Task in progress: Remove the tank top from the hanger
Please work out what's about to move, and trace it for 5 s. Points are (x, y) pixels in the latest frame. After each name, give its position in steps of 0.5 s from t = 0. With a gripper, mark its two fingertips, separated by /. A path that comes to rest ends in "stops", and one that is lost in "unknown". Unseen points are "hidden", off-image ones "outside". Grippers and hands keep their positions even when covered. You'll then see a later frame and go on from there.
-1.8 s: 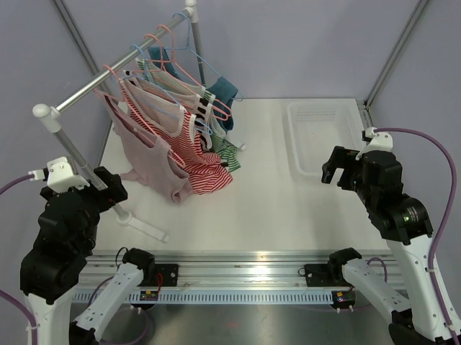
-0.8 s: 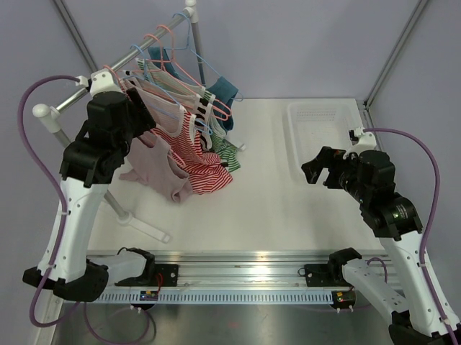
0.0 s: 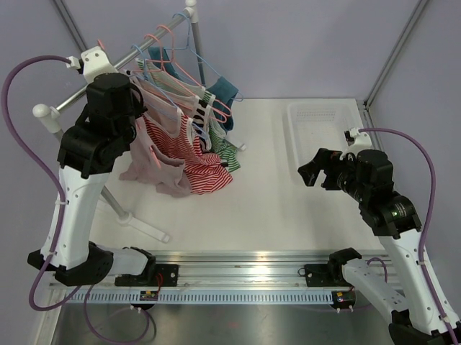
mauve tank top: (150, 155) (153, 161) (166, 185) (182, 209) (186, 207) (186, 206) (195, 200) (210, 190) (253, 193) (268, 209) (268, 214)
pink wire hanger: (131, 111) (132, 143) (159, 181) (193, 210) (199, 206) (200, 206) (201, 202) (212, 169) (220, 121) (175, 144) (149, 164)
robot's left gripper: (127, 97)/(127, 97) (137, 117)/(137, 117) (169, 202)/(169, 202) (200, 204)/(200, 204) (208, 201)/(208, 201) (208, 202)/(208, 202) (202, 203)/(202, 203) (208, 180)/(208, 180) (232, 119)/(232, 119) (173, 144)/(173, 144) (146, 175)/(146, 175)
robot's right gripper: (300, 168)/(324, 169) (300, 164)/(324, 165) (269, 168)/(281, 166) (228, 189)/(242, 186) (230, 178)/(240, 177) (229, 175)/(234, 174) (253, 172)/(253, 172) (272, 141)/(272, 141) (269, 144)/(269, 144) (253, 193)/(253, 193) (247, 186)/(269, 181)

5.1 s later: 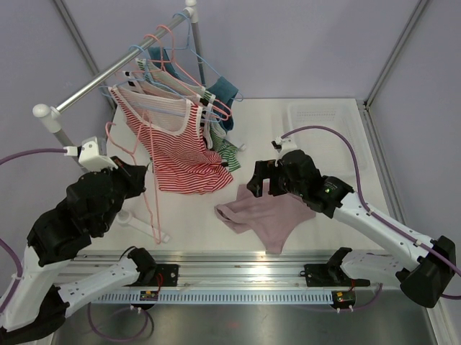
mauve tank top: (268, 214) (267, 215) (267, 215) (267, 215) (267, 215) (266, 216) (275, 155) (312, 134) (322, 147) stops
pink wire hanger: (145, 167) (126, 153) (121, 139) (120, 135) (119, 134) (117, 133) (117, 132) (117, 130) (121, 132) stops
robot's left gripper: (144, 167)/(144, 167) (128, 145)/(128, 145) (110, 127)/(110, 127) (118, 129)/(118, 129) (116, 143)/(143, 129) (124, 155)/(151, 153) (126, 155)/(151, 158) (129, 114)/(151, 112) (143, 102)/(172, 91) (154, 104)/(181, 96) (160, 97)/(165, 95)
robot's right gripper: (248, 185)/(271, 181) (249, 184)/(272, 179) (248, 182)/(271, 177) (245, 183)/(268, 177) (250, 207)/(273, 200) (260, 211)/(263, 210) (276, 149)/(277, 149) (325, 112)/(326, 112) (310, 118)/(335, 123) (292, 125)/(313, 130) (290, 133)/(310, 136)

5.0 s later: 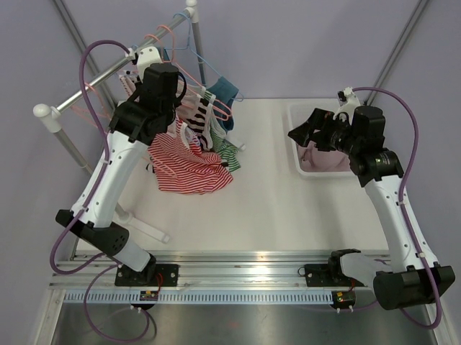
red-and-white striped tank top: (178, 151) (180, 157) (180, 158) (198, 192) (204, 202) (206, 201) (209, 198) (220, 191) (229, 195) (234, 207) (236, 217)
pink wire hanger: (121, 131) (120, 129) (120, 129) (113, 132) (112, 135) (116, 134) (117, 132) (116, 129) (103, 129) (107, 128) (113, 130)
blue wire hanger: (158, 98) (156, 102) (149, 101) (175, 165) (200, 190) (205, 191) (205, 191) (215, 180) (243, 129) (240, 93) (218, 116)
robot's left gripper: (160, 97)/(165, 95) (154, 96)/(154, 96) (149, 95)/(149, 95) (176, 159)/(176, 159) (204, 193)/(204, 193) (208, 191)/(208, 191) (204, 192)/(204, 192) (210, 186)/(210, 186) (233, 142)/(233, 142) (233, 107)/(233, 107) (213, 135)/(213, 135)
robot's right gripper: (290, 133)/(310, 136) (289, 136)/(309, 138) (288, 134)/(306, 135) (276, 140)/(288, 136) (232, 170)/(247, 165) (230, 161)/(238, 159) (246, 156)/(246, 156) (262, 148)/(262, 148) (260, 147)/(260, 147) (266, 165)/(266, 165) (254, 179)/(255, 178)

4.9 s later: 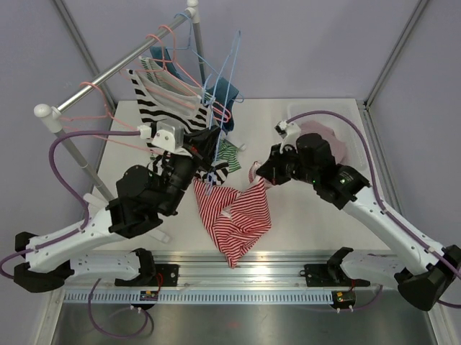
red-and-white striped tank top: (236, 217) (236, 220) (236, 221) (236, 221) (236, 221) (236, 221) (236, 221) (231, 218) (250, 199) (303, 141) (320, 144)
pink wire hanger: (112, 129) (116, 131) (117, 133) (115, 134) (116, 134) (117, 135) (114, 135) (118, 139) (111, 135) (117, 136) (115, 135)
blue wire hanger: (220, 111) (208, 150) (177, 156) (147, 141) (140, 125) (139, 123) (136, 123) (135, 123) (135, 122) (138, 121) (138, 118)
robot's left gripper: (218, 127)/(218, 127) (208, 180)/(208, 180) (180, 166)/(180, 166) (146, 141)/(146, 141) (138, 110)/(138, 110) (139, 115)/(139, 115) (137, 127)/(151, 116) (125, 129)/(150, 114) (135, 145)/(157, 142) (141, 143)/(162, 144) (144, 118)/(169, 115)
robot's right gripper: (258, 171)/(258, 171) (249, 195)/(272, 188) (249, 191)/(273, 185) (245, 183)/(269, 176) (243, 178)/(268, 170) (242, 182)/(266, 173) (231, 206)/(252, 193) (232, 224)/(251, 212) (253, 203)/(253, 203) (315, 126)/(315, 126) (316, 124)/(340, 126)

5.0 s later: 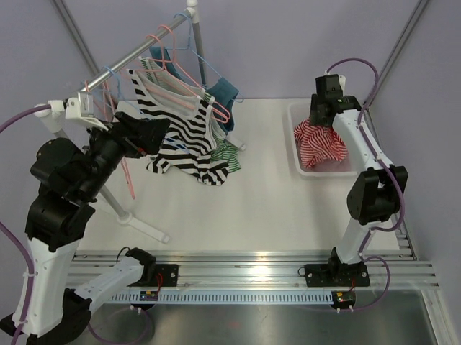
black-and-white striped tank top: (180, 132) (180, 132) (180, 132) (180, 132) (181, 137) (181, 138) (183, 142) (202, 179) (209, 199) (210, 199) (212, 196)
pink wire hanger: (174, 86) (174, 86) (174, 86) (174, 86) (173, 87) (169, 79) (172, 99) (208, 157) (223, 188) (223, 187) (225, 181)
robot's left gripper: (144, 120)/(169, 118) (151, 100)/(181, 92) (165, 97)/(190, 89) (177, 91)/(187, 87) (174, 85)/(174, 85) (168, 74)/(168, 74) (168, 90)/(168, 90) (201, 153)/(201, 153) (226, 188)/(226, 188) (225, 186)/(225, 186) (227, 181)/(227, 181)
robot's right gripper: (318, 123)/(340, 124) (304, 116)/(330, 121) (290, 140)/(311, 143) (289, 143)/(310, 145) (288, 144)/(308, 145) (288, 144)/(308, 145) (286, 145)/(305, 146) (267, 152)/(281, 147) (252, 153)/(263, 150) (257, 160)/(272, 155) (261, 158)/(275, 155)

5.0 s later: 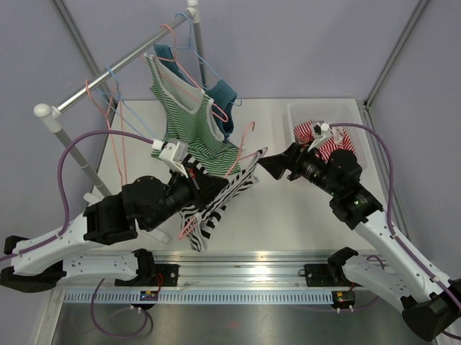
black-and-white striped tank top: (212, 196) (214, 194) (214, 194) (214, 193) (216, 191) (223, 191) (240, 195) (256, 203) (261, 209) stops
pink wire hanger: (225, 181) (225, 178) (226, 178) (224, 176) (224, 175) (227, 170) (250, 135) (239, 109) (198, 128) (175, 121) (157, 102)
robot's left gripper: (227, 180)/(227, 180) (227, 176)/(227, 176) (228, 176)/(228, 176) (227, 175)/(227, 175) (223, 174)/(223, 174) (224, 175)/(224, 175) (258, 151)/(258, 151) (242, 101)/(242, 101) (200, 134)/(200, 134) (175, 115)/(175, 115) (161, 96)/(161, 96)
robot's right gripper: (260, 160)/(274, 156) (252, 161)/(265, 159) (254, 155)/(262, 153) (254, 153)/(260, 152) (262, 150)/(262, 150) (272, 136)/(272, 136) (269, 138)/(269, 138) (275, 151)/(275, 151) (254, 185)/(273, 180) (256, 180)/(276, 177) (255, 177)/(276, 174)

